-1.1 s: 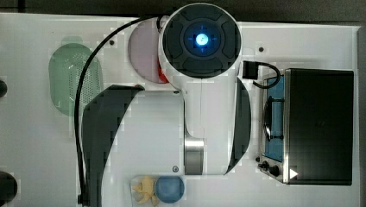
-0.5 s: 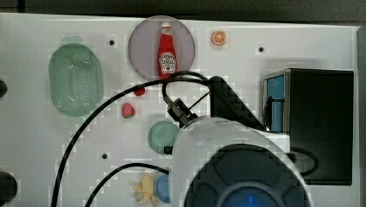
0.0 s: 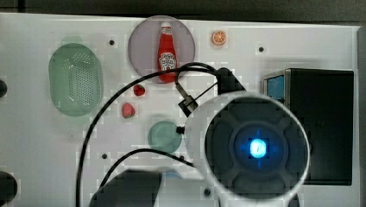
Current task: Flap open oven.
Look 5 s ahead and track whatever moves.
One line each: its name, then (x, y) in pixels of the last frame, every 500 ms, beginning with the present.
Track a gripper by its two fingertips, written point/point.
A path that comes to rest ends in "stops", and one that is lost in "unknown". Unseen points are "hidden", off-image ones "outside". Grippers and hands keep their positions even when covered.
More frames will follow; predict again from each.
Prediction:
blue oven door: (274, 117) (274, 117) (274, 117) (274, 117) (274, 117) (274, 117) (274, 117) (272, 117) (259, 117) (249, 117) (245, 116)
gripper: (210, 138)/(197, 120) (216, 145)/(208, 134) (235, 131)/(226, 124) (275, 128)/(264, 124) (298, 129)/(287, 126) (287, 129)/(278, 127) (282, 125)/(273, 124) (279, 122)/(269, 122) (255, 117)/(246, 118) (235, 116)/(228, 117) (224, 118)/(217, 119)

